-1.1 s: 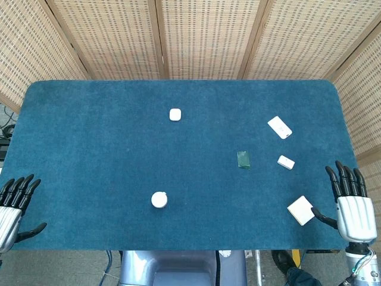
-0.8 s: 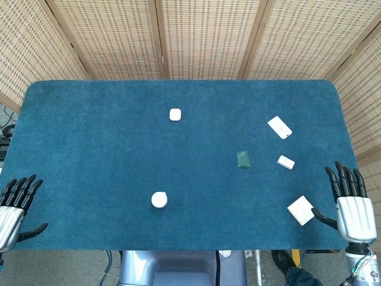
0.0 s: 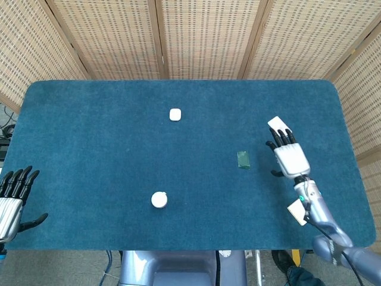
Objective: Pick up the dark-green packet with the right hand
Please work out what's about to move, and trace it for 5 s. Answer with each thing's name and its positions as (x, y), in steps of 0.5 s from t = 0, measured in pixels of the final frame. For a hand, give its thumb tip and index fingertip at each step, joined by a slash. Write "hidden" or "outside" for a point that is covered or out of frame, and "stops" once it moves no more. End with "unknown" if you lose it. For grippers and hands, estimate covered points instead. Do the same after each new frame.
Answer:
dark-green packet: (243, 160) (243, 160) hidden (243, 160) (243, 160) (243, 160) (243, 160) (244, 159) (245, 151) (245, 139) (258, 110)
right robot hand: (272, 172)/(267, 142) (246, 170)/(240, 143) (240, 170)/(233, 144) (243, 166)/(236, 140) (243, 164)/(237, 139) (242, 170)/(236, 146) (243, 167)/(239, 146) (243, 165)/(240, 150) (245, 156)/(243, 144) (248, 142)/(246, 131) (258, 115)/(257, 104)

